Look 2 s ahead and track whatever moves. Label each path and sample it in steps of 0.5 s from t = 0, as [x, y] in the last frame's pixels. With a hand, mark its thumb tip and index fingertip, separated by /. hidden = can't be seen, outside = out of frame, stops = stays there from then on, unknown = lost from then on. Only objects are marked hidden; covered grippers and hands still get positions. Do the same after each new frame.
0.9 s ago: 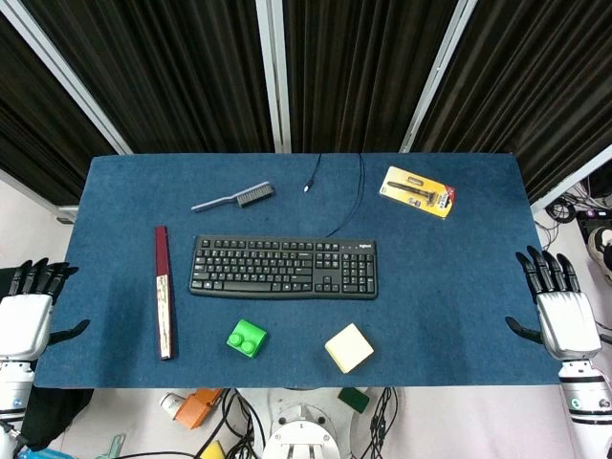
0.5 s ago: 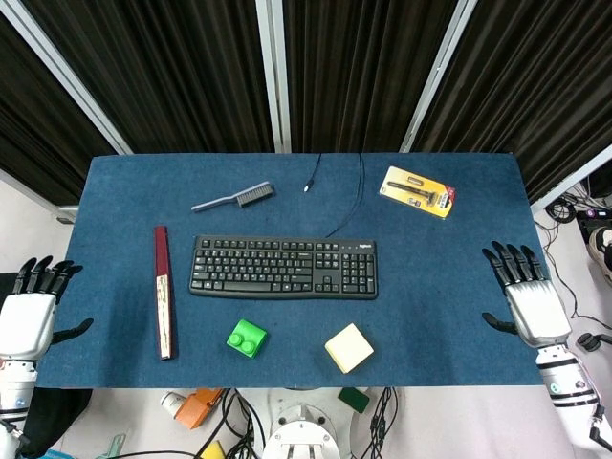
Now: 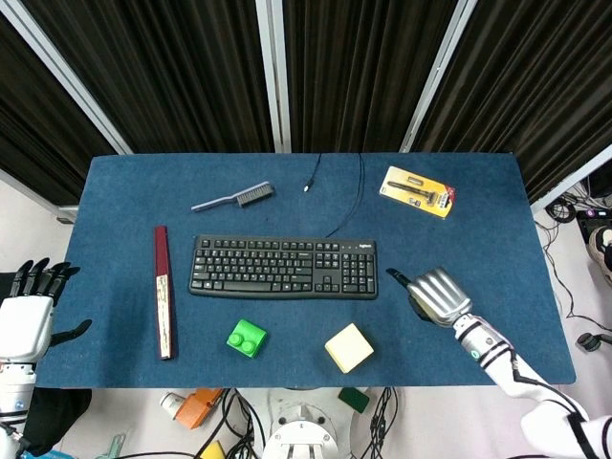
right robot hand: [412, 296]/[387, 271] [384, 303]/[361, 284] [371, 302]/[349, 284] [379, 297]/[358, 275] [419, 273]/[400, 232]

